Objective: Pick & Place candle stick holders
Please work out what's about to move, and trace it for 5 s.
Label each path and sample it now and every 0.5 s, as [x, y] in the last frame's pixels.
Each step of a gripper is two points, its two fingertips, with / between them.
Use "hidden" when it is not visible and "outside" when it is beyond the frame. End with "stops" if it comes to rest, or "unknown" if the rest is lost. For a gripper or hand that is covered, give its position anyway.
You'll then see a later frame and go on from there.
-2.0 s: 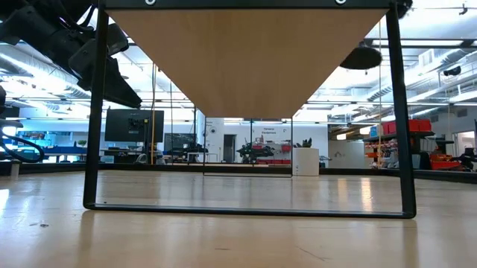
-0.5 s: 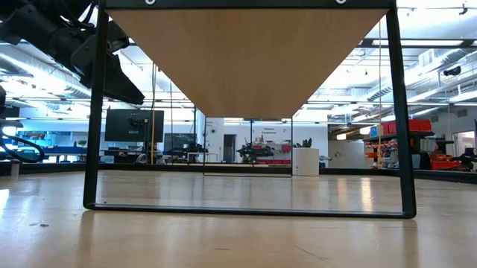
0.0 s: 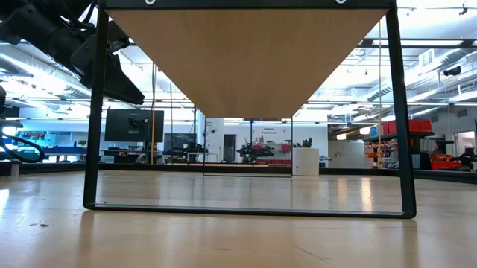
robot's right gripper: [285, 20]/[284, 20] [283, 14]/[282, 20] [287, 19]/[286, 26] [341, 3]/[331, 20] outside outside outside outside outside outside [456, 28]/[456, 29]

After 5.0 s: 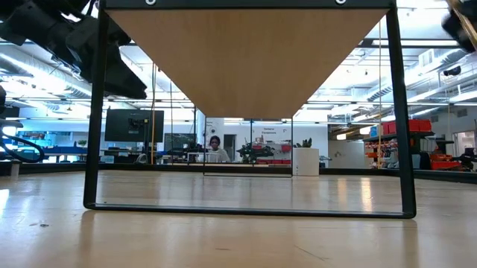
brass candlestick holder: [464, 22] [443, 28] hidden hidden hidden hidden hidden hidden hidden hidden hidden
robot's left gripper: [145, 97]/[144, 90] [148, 58]/[140, 42] [151, 13]/outside outside outside outside outside outside outside outside outside
robot's right gripper: [452, 21]/[452, 21] outside outside outside outside outside outside outside outside outside outside

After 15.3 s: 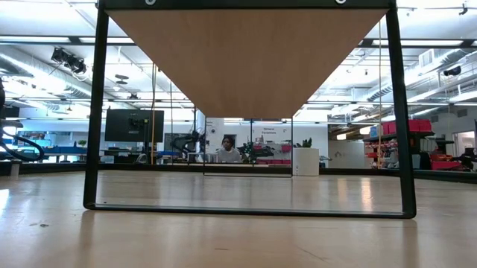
robot's left gripper: outside outside [162, 32]/[162, 29] [161, 36]/[161, 33] [161, 38]/[161, 35] [159, 42]/[159, 40] [152, 56]/[152, 54] [146, 74]/[146, 73] [144, 80]/[144, 80] [144, 83]/[144, 82] [138, 61]/[138, 59]
robot's right gripper: outside outside outside outside outside outside [361, 6]/[360, 12] [361, 46]/[360, 50] [335, 69]/[335, 72] [335, 69]/[335, 72] [351, 49]/[351, 53]

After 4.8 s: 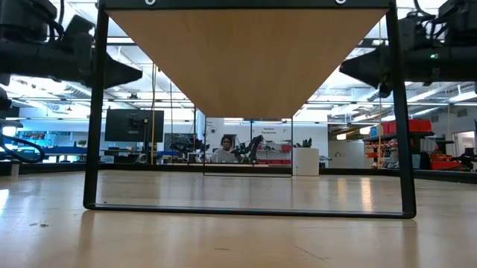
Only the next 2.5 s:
robot's left gripper: [142, 79]/[143, 78] [127, 33]/[126, 30] [128, 37]/[128, 34] stops
robot's right gripper: [339, 66]/[340, 69] [378, 13]/[377, 18] outside outside stops

